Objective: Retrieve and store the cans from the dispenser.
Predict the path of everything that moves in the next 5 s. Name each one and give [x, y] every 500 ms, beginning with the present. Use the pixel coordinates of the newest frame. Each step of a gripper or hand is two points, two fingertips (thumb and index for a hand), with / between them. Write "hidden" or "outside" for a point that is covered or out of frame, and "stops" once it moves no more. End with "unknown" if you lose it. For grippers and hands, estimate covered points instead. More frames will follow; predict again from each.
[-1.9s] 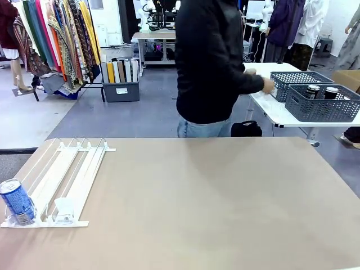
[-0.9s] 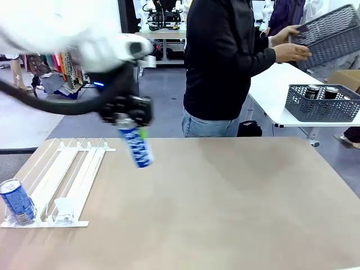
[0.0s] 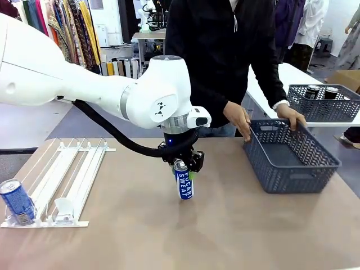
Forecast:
blue Pocari Sweat can: [183, 180] [184, 185] [184, 188] [184, 188] [184, 188] [184, 188] [198, 183] [271, 161] [299, 155] stops
gray perforated plastic basket: [291, 156] [302, 170] stops
hand on the left: [250, 121]/[249, 138] [258, 131]/[258, 148] [163, 139]/[160, 144] outside outside [192, 125]/[192, 132] [210, 174]/[202, 185] [275, 149]/[278, 156] [302, 142]/[311, 151] [243, 130]/[244, 137] [177, 131]/[173, 137]
hand on the right: [293, 129]/[306, 127] [306, 142]/[323, 141] [229, 136]/[233, 138] [224, 137]/[229, 141] [226, 138]/[231, 143] [241, 138]/[246, 143] outside outside outside [245, 139]/[249, 143] [228, 138]/[233, 143]
robot's left gripper: [191, 178]/[177, 172] [192, 183]/[178, 178] [196, 183]/[173, 175] [205, 157]/[179, 151] [138, 84]/[114, 96] outside outside outside outside outside outside

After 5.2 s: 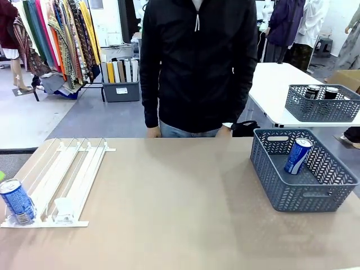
blue Pocari Sweat can: [17, 202] [17, 202] [17, 202] [17, 202] [17, 202] [17, 202] [17, 202] [17, 202] [16, 197] [10, 172] [3, 147]
hand on the left: [160, 138]/[156, 145] [156, 140]/[153, 146] [158, 140]/[155, 147] [160, 141]/[157, 147] [166, 141]/[163, 147] [173, 140]/[170, 147] [176, 140]/[173, 146] [167, 141]/[164, 148] [165, 142]/[162, 148] stops
hand on the right: [217, 137]/[222, 143] [217, 137]/[223, 142] [220, 136]/[225, 142] [222, 136]/[227, 141] [228, 137]/[233, 142] [235, 138]/[239, 144] [238, 139]/[243, 144] [229, 138]/[234, 144] stops
robot's left gripper: outside [15, 183]/outside [25, 172]/outside [31, 180]/[0, 184] [29, 188]/outside [30, 193]/outside [29, 194]/outside [26, 197]/[3, 198] [24, 198]/[5, 199] [18, 191]/outside outside

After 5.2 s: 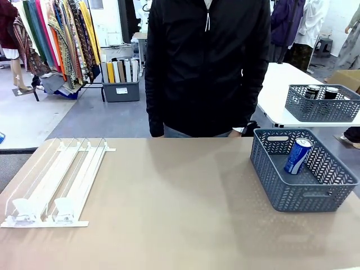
blue Pocari Sweat can: [1, 137] [1, 136] [32, 143] [106, 159] [181, 175] [180, 177] [180, 179] [181, 179] [181, 179] [210, 167] [287, 163]
hand on the left: [164, 142]/[161, 148] [164, 142]/[161, 148] [164, 142]/[161, 148] [164, 142]/[161, 148] [164, 142]/[161, 148] [164, 142]/[161, 148] [164, 142]/[162, 148] [173, 137]/[169, 143] [192, 134]/[187, 147] [214, 147]/[205, 159] [289, 150]/[295, 157]
robot's left gripper: outside outside [43, 110]/[24, 109] [168, 132]/[154, 125] [187, 175]/[176, 166] [185, 176]/[175, 167] [186, 180]/[175, 171] [196, 158]/[176, 146] [154, 89]/[128, 90] [15, 85]/[4, 108] outside

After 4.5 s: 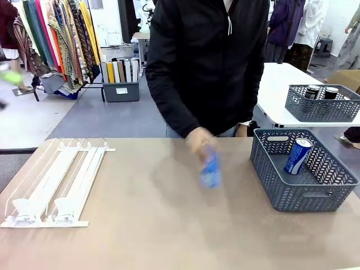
blue Pocari Sweat can: [298, 156] [298, 156] [298, 156] [298, 156] [298, 156] [299, 150] [299, 143] [319, 98] [314, 59] [299, 77] [296, 83]
blue Pocari Sweat can: [210, 167] [287, 163] [285, 165] [285, 165] [285, 165] [287, 158] [290, 151] [316, 104] [321, 62] [307, 79] [305, 85]
gray perforated plastic basket: [302, 170] [302, 170] [302, 170] [302, 170] [302, 170] [302, 163] [302, 156] [318, 109] [317, 65] [303, 81] [301, 86]
hand on the left: [214, 147]/[205, 159] [289, 150]/[295, 157] [262, 124]/[264, 132] [156, 138]/[154, 146] [156, 141]/[153, 148] [200, 137]/[200, 147] [245, 133]/[246, 145] [303, 95]/[306, 104] [319, 59]/[321, 64] [308, 75]/[310, 79] [264, 107]/[264, 113]
hand on the right: [235, 137]/[240, 142] outside outside [221, 137]/[226, 143] [217, 137]/[222, 142] [249, 131]/[256, 134] [282, 126]/[290, 126] [311, 85]/[318, 81] [297, 50]/[301, 47] outside outside
robot's left gripper: [15, 85]/[4, 108] outside outside stops

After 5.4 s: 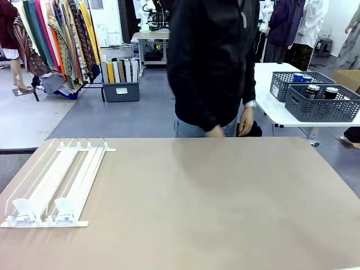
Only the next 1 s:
hand on the left: [223, 134]/[220, 142] [149, 138]/[146, 145] [157, 141]/[154, 147]
hand on the right: [240, 131]/[241, 136] [224, 136]/[229, 141] [220, 137]/[226, 142]

